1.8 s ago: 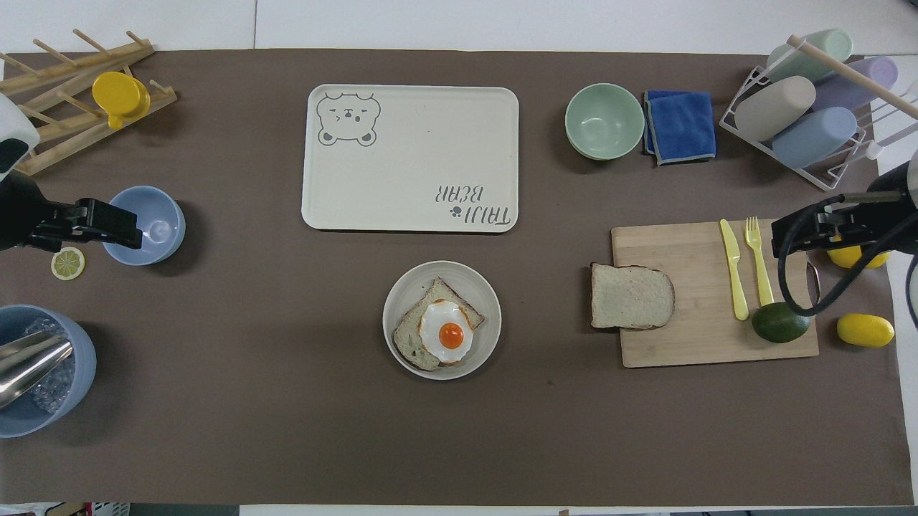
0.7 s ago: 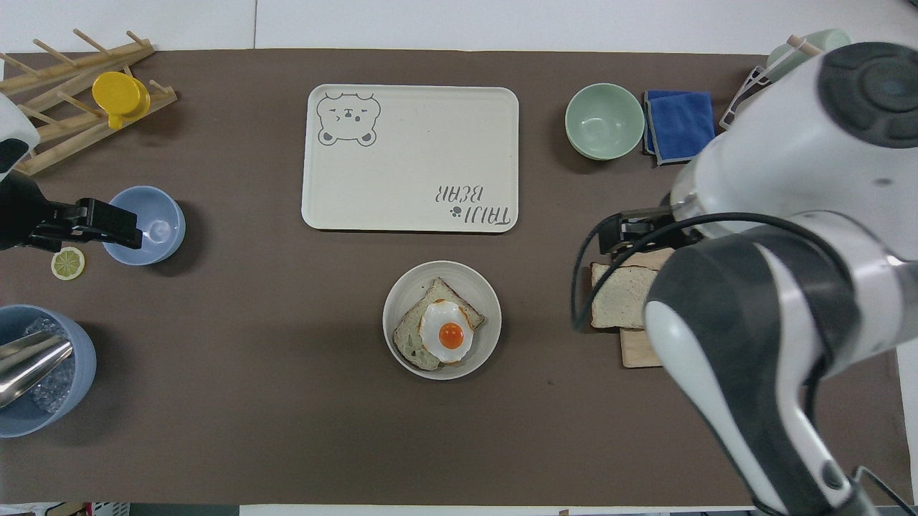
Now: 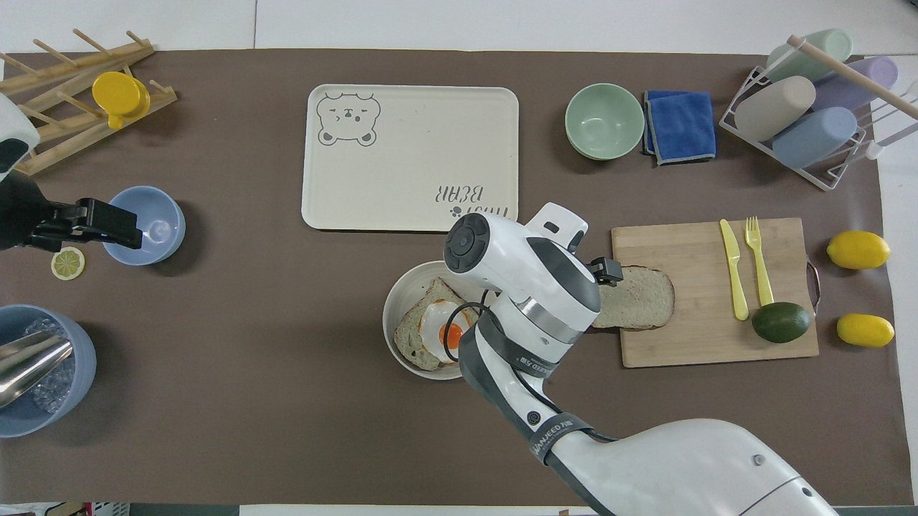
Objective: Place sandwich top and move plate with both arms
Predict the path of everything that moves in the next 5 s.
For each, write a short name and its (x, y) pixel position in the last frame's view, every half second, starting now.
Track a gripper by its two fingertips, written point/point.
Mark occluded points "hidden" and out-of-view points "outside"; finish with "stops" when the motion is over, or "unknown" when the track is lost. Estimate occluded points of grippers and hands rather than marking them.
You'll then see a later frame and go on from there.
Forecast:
plain bread slice: (631, 297) (631, 297) (631, 297) (641, 294) (586, 284) (469, 311) (454, 315) hidden (453, 315) stops
robot's left gripper: (132, 237)/(56, 241) (132, 237)/(56, 241) (132, 237)/(56, 241) (132, 237)/(56, 241) (132, 237)/(56, 241) (132, 237)/(56, 241) (132, 237)/(56, 241) (132, 238)/(56, 242) (154, 242)/(80, 245) (325, 272)/(266, 278) (397, 303)/(350, 305)
robot's right gripper: (612, 279)/(563, 290) (623, 295)/(575, 307) (627, 300)/(580, 311) (622, 300)/(601, 306) (576, 292)/(569, 294) (451, 325)/(447, 327) (437, 329)/(426, 332) (490, 277)/(431, 287) (731, 215)/(651, 220) (838, 224)/(755, 229) (863, 253)/(782, 259)

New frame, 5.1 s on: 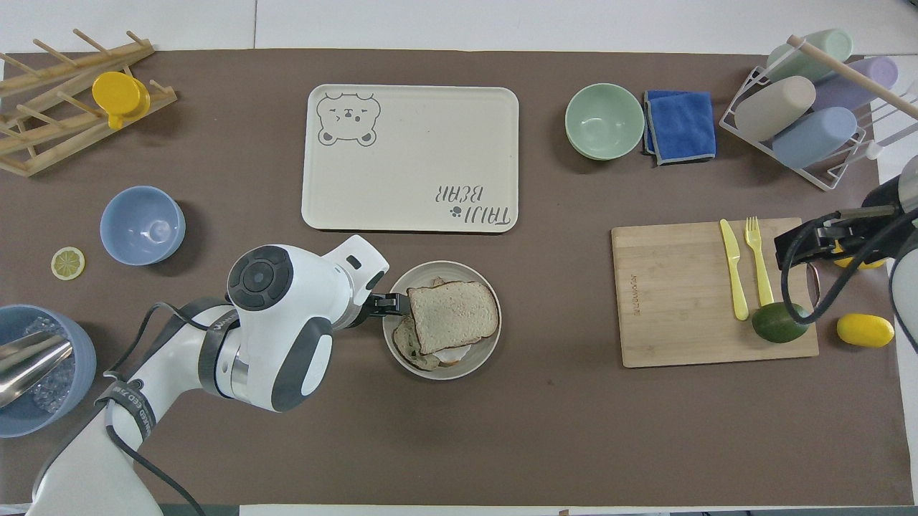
plain bread slice: (453, 315) (453, 315) (453, 313) (443, 289) (408, 202) (394, 130) (406, 141) stops
round white plate: (442, 320) (442, 320) (443, 318) (432, 295) (397, 212) (385, 141) (398, 151) stops
bread slice with fried egg: (438, 327) (438, 327) (438, 325) (428, 303) (393, 219) (383, 148) (395, 157) stops
robot's left gripper: (399, 305)/(352, 307) (394, 307)/(359, 308) (389, 314)/(385, 315) (386, 307)/(384, 308) (326, 201)/(324, 202) (330, 147)/(328, 147) (343, 152)/(341, 152) (342, 137)/(311, 143) (217, 120)/(160, 133) (139, 205)/(66, 215) (145, 244)/(73, 252)
robot's right gripper: (864, 254)/(783, 260) (874, 255)/(792, 259) (876, 256)/(795, 259) (892, 256)/(810, 257) (904, 258)/(823, 256) stops

